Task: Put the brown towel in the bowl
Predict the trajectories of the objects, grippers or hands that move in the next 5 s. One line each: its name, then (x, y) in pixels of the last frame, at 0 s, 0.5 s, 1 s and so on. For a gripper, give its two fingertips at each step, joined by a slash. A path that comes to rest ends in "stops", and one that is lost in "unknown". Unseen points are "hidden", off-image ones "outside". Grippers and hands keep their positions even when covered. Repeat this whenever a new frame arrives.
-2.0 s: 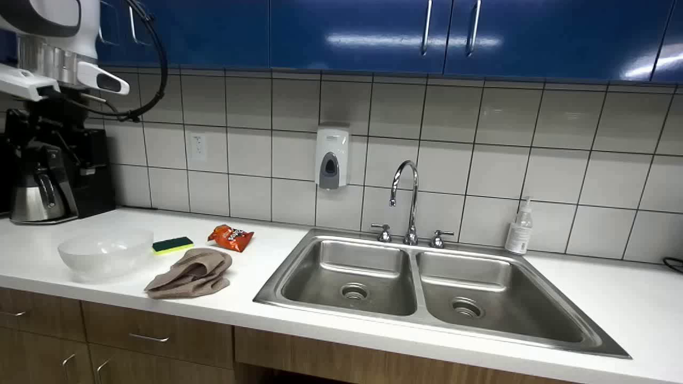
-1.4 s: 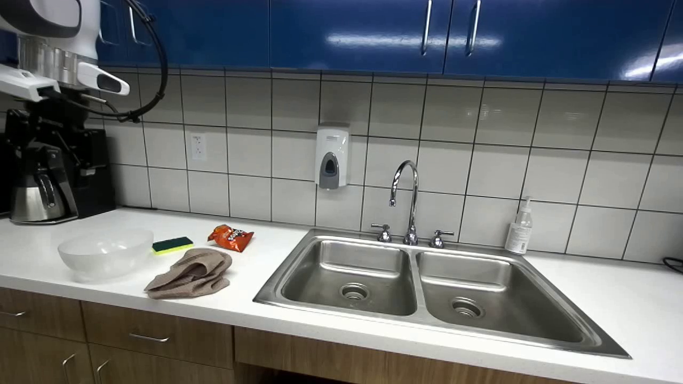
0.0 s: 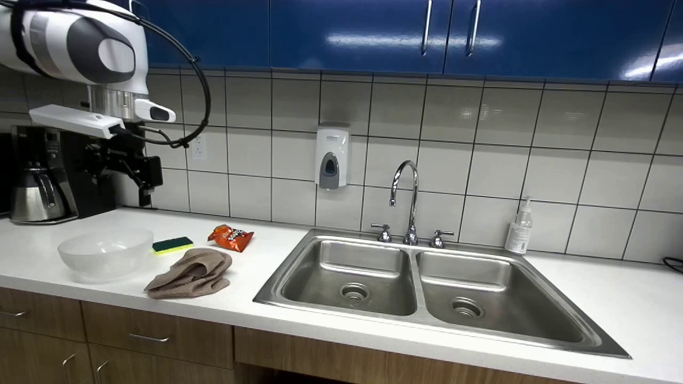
gripper: (144, 204)/(105, 196) (183, 213)/(153, 208) (200, 225)/(176, 220) (208, 242)/(189, 237) (207, 247)/(192, 241) (210, 250)/(198, 244) (211, 256)/(199, 250) (211, 265)/(198, 259) (212, 267)/(199, 262) (206, 267)/(193, 262) (203, 271)/(190, 266)

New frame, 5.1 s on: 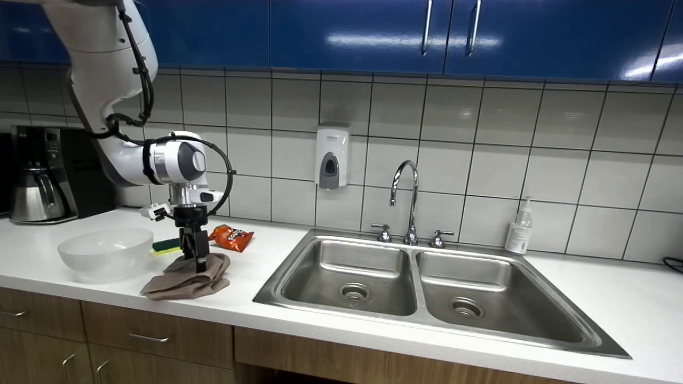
brown towel: (188, 277) (187, 279) (187, 279) (195, 266) (206, 243) (196, 226) (185, 204) (174, 190) (160, 180) (132, 171) (108, 171)
gripper: (202, 272)/(189, 267) (198, 279)/(189, 275) (195, 279)/(193, 278) (197, 262)/(196, 261) (197, 216)/(196, 215) (191, 192)/(190, 192) (183, 170)/(181, 169) (171, 155)/(170, 155) (157, 147)/(156, 146) (129, 135)/(127, 135) (104, 135)/(102, 134)

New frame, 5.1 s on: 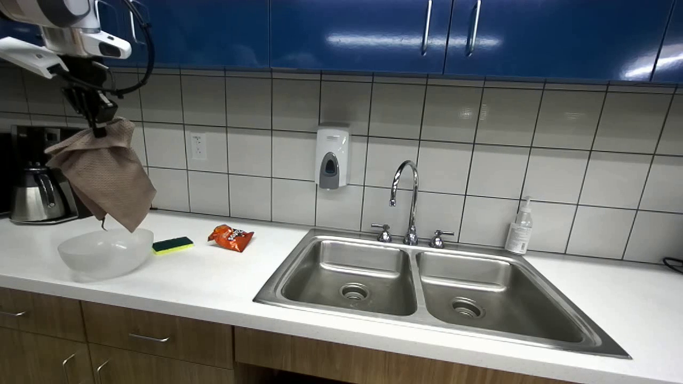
brown towel: (105, 172) (98, 190) (102, 208) (105, 219) (108, 229) (110, 239) (110, 244) stops
gripper: (102, 136)/(100, 135) (96, 154)/(94, 153) (100, 173)/(98, 172) (101, 194)/(99, 193) (109, 214)/(107, 213) (117, 219)/(115, 219) (112, 237)/(104, 235) (115, 220)/(90, 214) (113, 196)/(82, 190) (161, 196)/(135, 190) (165, 198)/(139, 192)

